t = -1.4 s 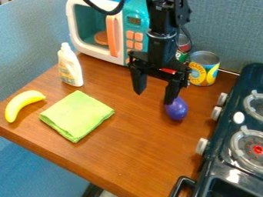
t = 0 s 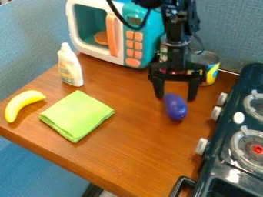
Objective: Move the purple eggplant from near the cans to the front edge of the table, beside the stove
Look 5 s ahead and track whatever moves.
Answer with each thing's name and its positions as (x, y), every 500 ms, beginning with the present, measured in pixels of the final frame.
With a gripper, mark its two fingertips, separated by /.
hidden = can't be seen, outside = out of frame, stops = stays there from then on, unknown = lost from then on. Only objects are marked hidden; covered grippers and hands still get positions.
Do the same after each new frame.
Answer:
purple eggplant: (175, 107) (175, 107) (175, 108) (171, 109) (157, 107) (148, 143) (151, 149) (154, 154) (153, 153) (154, 153) (157, 154)
black robot gripper: (159, 98)/(191, 101) (160, 110)/(188, 113) (162, 117)/(187, 120) (158, 118)/(183, 121) (144, 115)/(169, 122) (134, 150)/(159, 159) (137, 156)/(163, 166) (139, 155)/(165, 166) (139, 128)/(166, 141) (118, 111)/(144, 124) (84, 101)/(108, 112)

